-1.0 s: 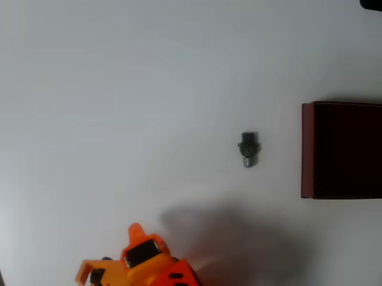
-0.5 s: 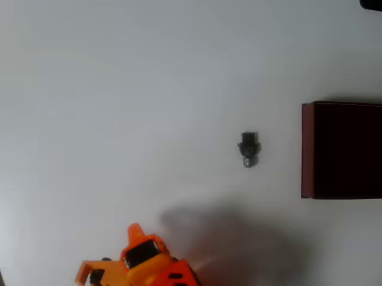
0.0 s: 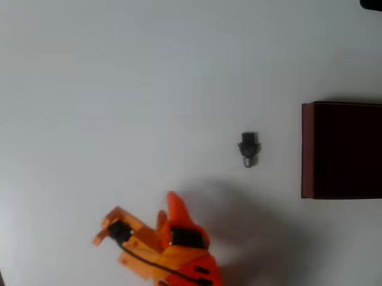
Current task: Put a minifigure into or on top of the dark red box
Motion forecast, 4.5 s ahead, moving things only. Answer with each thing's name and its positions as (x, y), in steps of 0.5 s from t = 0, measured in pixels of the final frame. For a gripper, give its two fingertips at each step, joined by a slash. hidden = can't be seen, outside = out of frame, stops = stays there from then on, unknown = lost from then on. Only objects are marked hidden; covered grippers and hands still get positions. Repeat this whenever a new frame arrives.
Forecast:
dark minifigure with gray head: (249, 149) (249, 149) hidden hidden hidden hidden hidden hidden hidden (339, 159)
gripper: (163, 211)/(170, 197) (216, 190)/(241, 179) (241, 174)/(268, 171) (238, 169)/(263, 168) (237, 159)/(259, 158) (240, 159)/(249, 158) (243, 158)/(249, 157) (345, 162)/(351, 161) (343, 164)/(361, 158) (213, 183)/(214, 178)

